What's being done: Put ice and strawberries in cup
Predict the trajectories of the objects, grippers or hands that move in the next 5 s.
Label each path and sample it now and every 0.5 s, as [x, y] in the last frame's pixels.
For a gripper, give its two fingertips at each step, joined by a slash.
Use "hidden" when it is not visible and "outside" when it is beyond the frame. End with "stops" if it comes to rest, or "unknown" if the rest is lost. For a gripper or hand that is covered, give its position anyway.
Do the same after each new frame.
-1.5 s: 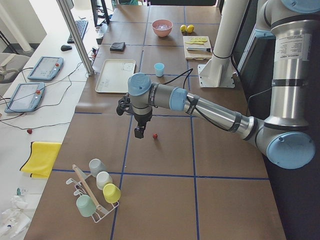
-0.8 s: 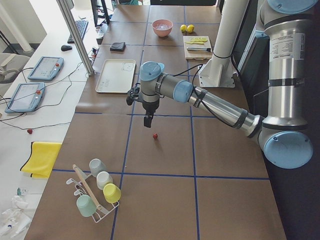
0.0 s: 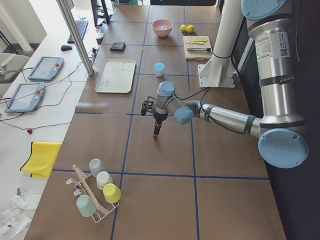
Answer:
robot's left gripper: [156, 133]/[159, 121] [152, 136]/[154, 124] [151, 138]/[154, 127] [153, 139]/[155, 128] [153, 140]/[155, 128] [155, 141]/[157, 130] [156, 139]/[157, 131] [158, 129]/[159, 125] [163, 111]/[164, 107] [161, 91]/[162, 87] [164, 75]/[165, 72]

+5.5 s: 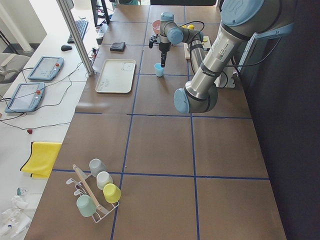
robot's left gripper: [163, 67]/[163, 64] [162, 63]/[162, 60] [160, 63]/[160, 61] [159, 63]/[160, 59] [159, 63]/[160, 56] [155, 70]/[157, 62] [140, 86]/[145, 77] [133, 113]/[138, 101] [140, 142]/[143, 127] [143, 163]/[146, 146] [144, 171]/[148, 154]

